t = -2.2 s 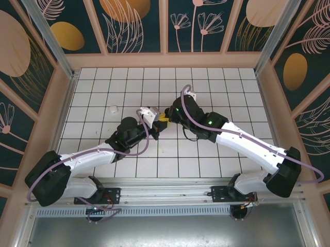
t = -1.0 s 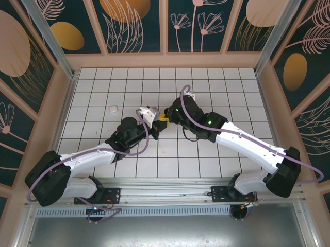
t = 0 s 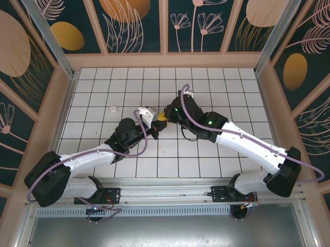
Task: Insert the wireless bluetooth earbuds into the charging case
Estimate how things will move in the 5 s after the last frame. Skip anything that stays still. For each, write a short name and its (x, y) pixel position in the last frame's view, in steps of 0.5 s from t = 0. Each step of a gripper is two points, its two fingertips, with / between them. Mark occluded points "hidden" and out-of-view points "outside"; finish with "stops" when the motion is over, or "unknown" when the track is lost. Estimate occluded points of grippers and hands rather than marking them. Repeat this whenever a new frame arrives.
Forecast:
robot's right gripper: (168, 110)/(172, 110) (167, 109)/(172, 110) (168, 109)/(173, 110) (172, 108)/(175, 109) (172, 109)/(174, 110) (177, 107)/(179, 108) (173, 106)/(175, 108) (171, 108)/(173, 109) (173, 109)/(174, 110) stops

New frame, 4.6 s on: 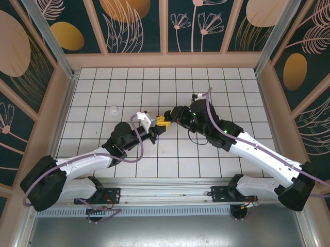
black round charging case: (169, 116) (169, 116) (154, 118) (152, 121) (152, 122) (154, 122) (158, 124) stops
black earbud: (170, 114) (170, 114) hidden (187, 142) (187, 141) (187, 140) (187, 140) (187, 140) (187, 140) (187, 140) hidden
robot's left gripper: (168, 120)/(168, 120) (167, 120)/(167, 120) (153, 122)/(153, 122) (150, 125)/(151, 126) (150, 126)/(151, 126) (152, 127)/(153, 127) (157, 127)/(157, 128) stops
robot's right gripper: (173, 111)/(175, 113) (173, 111)/(174, 112) (187, 119)/(189, 120) (186, 140)/(188, 141) (184, 137)/(189, 140) (190, 124)/(195, 125) (190, 136)/(195, 136) (186, 140)/(191, 140) (186, 140)/(191, 140) (185, 139)/(189, 139) (187, 137)/(190, 138)

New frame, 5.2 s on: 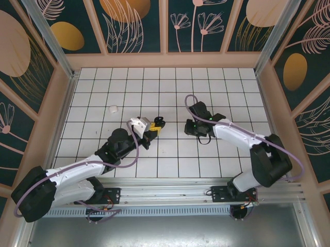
black round charging case: (159, 122) (164, 126) (166, 122) (166, 120) (166, 119) (165, 118) (165, 118) (165, 118) (165, 118) (166, 120) (169, 124)
robot's left gripper: (158, 126)/(158, 126) (162, 129)/(163, 129) (165, 125)/(165, 125) (165, 123)/(165, 124) (165, 122)/(165, 123) (164, 122)/(165, 122) (164, 121)/(165, 121) (164, 121)/(164, 122) (163, 121)/(164, 121) (163, 121)/(163, 121) (168, 128)/(168, 129)
robot's right gripper: (188, 130)/(190, 130) (180, 114)/(182, 115) (173, 114)/(176, 114) (171, 114)/(174, 115) (169, 116)/(172, 116) (164, 115)/(169, 115) (164, 114)/(169, 115) (166, 114)/(170, 115) (169, 115)/(173, 116) (174, 112)/(179, 113) (171, 111)/(172, 111)

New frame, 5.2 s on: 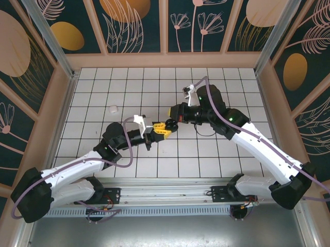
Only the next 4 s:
black round charging case: (171, 126) (167, 117) (169, 110) (172, 110) (169, 112) stops
robot's left gripper: (169, 128)/(169, 129) (165, 120)/(165, 120) (167, 110)/(167, 110) (170, 113)/(170, 113) (163, 115)/(169, 115) (142, 88)/(159, 91) (94, 116)/(112, 114) (88, 118)/(107, 115) (88, 113)/(107, 111)
robot's right gripper: (168, 113)/(168, 113) (174, 119)/(174, 119) (192, 117)/(196, 118) (202, 109)/(210, 112) (210, 107)/(221, 111) (232, 110)/(250, 120) (227, 116)/(245, 121) (225, 115)/(243, 118) (226, 112)/(243, 116)

